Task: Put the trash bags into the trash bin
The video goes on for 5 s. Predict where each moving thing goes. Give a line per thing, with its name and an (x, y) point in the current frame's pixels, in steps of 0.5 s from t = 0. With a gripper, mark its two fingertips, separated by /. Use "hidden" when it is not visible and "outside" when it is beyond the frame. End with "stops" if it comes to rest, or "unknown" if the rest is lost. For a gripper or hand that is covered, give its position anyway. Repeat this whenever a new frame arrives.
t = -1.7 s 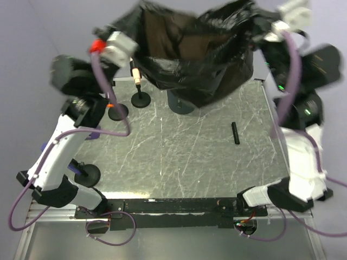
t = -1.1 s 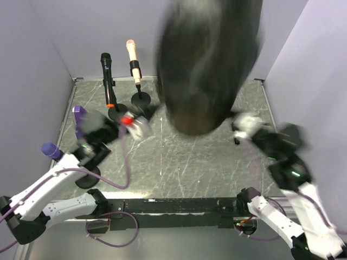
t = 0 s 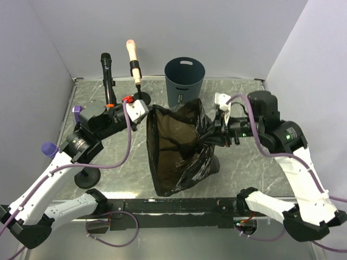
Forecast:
black plastic trash bag: (182, 147) (166, 155) (155, 162) (153, 157) (142, 132) (109, 97) (88, 80) (111, 76) (148, 84) (175, 96) (172, 104)
dark blue-grey trash bin: (184, 85) (184, 85) (184, 85) (185, 85) (189, 91) (177, 118) (170, 133) stops
robot's left gripper: (154, 107)/(154, 107) (140, 113)/(140, 113) (139, 131)/(139, 131) (134, 121)/(134, 121) (111, 75)/(111, 75) (90, 22)/(90, 22) outside outside (196, 15)/(196, 15) (197, 22)/(197, 22) (178, 37)/(178, 37)
robot's right gripper: (199, 139)/(200, 136) (191, 112)/(196, 100) (182, 88)/(188, 76) (184, 93)/(187, 86) (183, 99)/(184, 98) (177, 127)/(177, 127) (176, 143)/(178, 132) (194, 122)/(204, 105) (221, 120)/(239, 112) (221, 118)/(239, 112) (217, 103)/(230, 96)

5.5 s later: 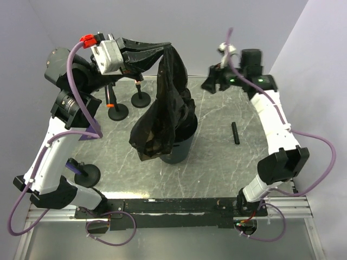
black plastic trash bag: (164, 111) (165, 119) (168, 116) (164, 104) (162, 94) (163, 103) (168, 98) (168, 110) (169, 111) (169, 110) (169, 108)
robot's left gripper: (170, 44)/(170, 44) (175, 59)/(175, 59) (180, 58)/(180, 58) (181, 47)/(181, 47) (179, 24)/(179, 24) (177, 50)/(177, 50) (205, 36)/(205, 36) (202, 55)/(210, 63) (113, 47)/(134, 62) (130, 122)/(130, 122) (142, 132)/(143, 132)
robot's right gripper: (200, 87)/(210, 81) (187, 116)/(196, 108) (206, 107)/(217, 97) (204, 117)/(211, 110) (188, 126)/(190, 123) (192, 130)/(196, 123) (194, 129)/(200, 112) (188, 133)/(196, 118) (188, 133)/(196, 115) (187, 137)/(187, 115) (172, 136)/(167, 115)

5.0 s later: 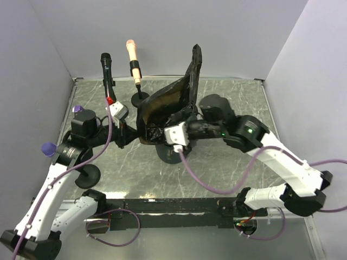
black plastic trash bag: (169, 108) (171, 107) (187, 102) (188, 103) (186, 101) (183, 102) (183, 101) (181, 102) (181, 102) (182, 113) (183, 132)
robot's left gripper: (140, 132)/(141, 133) (152, 122)/(152, 122) (176, 114)/(176, 114) (151, 93)/(158, 105) (156, 121)/(157, 124) (173, 123)/(173, 125) (152, 108)/(157, 119) (156, 110)/(162, 115) (158, 114)/(158, 114) (148, 130)/(148, 130) (148, 144)/(148, 144)
robot's right gripper: (173, 139)/(169, 117) (173, 124)/(173, 121) (195, 114)/(195, 114) (196, 118)/(196, 118) (190, 114)/(190, 114) (187, 116)/(187, 116) (184, 117)/(184, 117) (177, 120)/(177, 120) (177, 119)/(177, 119) (187, 139)/(187, 139) (186, 156)/(186, 156)

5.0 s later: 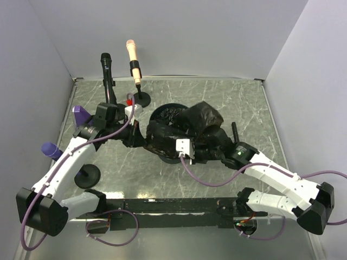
black plastic trash bag: (183, 132) (182, 134) (180, 134) (179, 134) (174, 127) (175, 119) (173, 125) (171, 128) (169, 128) (169, 128) (171, 132)
robot's left gripper: (148, 144)/(148, 144) (140, 137)/(143, 139) (139, 122)/(147, 140) (171, 131)/(172, 135) (156, 103)/(156, 103) (158, 99)/(158, 99) (157, 121)/(157, 121) (136, 115)/(144, 122) (126, 122)/(136, 142) (149, 138)/(149, 141) (145, 153)/(147, 160)
robot's right gripper: (186, 156)/(186, 156) (198, 163)/(198, 155) (212, 162)/(217, 146) (204, 139)/(206, 135) (196, 124)/(196, 124) (199, 115)/(199, 115) (196, 137)/(196, 137) (203, 139)/(206, 136) (206, 152)/(209, 140) (199, 152)/(199, 151) (204, 162)/(204, 161)

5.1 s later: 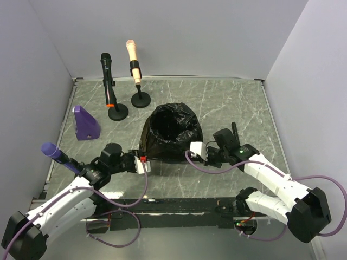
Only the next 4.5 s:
robot's left gripper: (145, 152)/(147, 162) (136, 147)/(142, 166) (126, 147)/(135, 163) (124, 146)/(134, 161) (124, 147)/(134, 162) (128, 145)/(137, 160) (137, 138)/(144, 154) (149, 138)/(155, 154) (126, 130)/(139, 146) (112, 96)/(131, 102)
robot's right gripper: (204, 163)/(205, 160) (202, 133)/(204, 122) (175, 135)/(175, 128) (179, 148)/(178, 144) (180, 153)/(179, 149) (180, 151)/(179, 145) (180, 138)/(180, 131) (188, 105)/(201, 88) (211, 91)/(234, 83) (222, 93)/(246, 88)

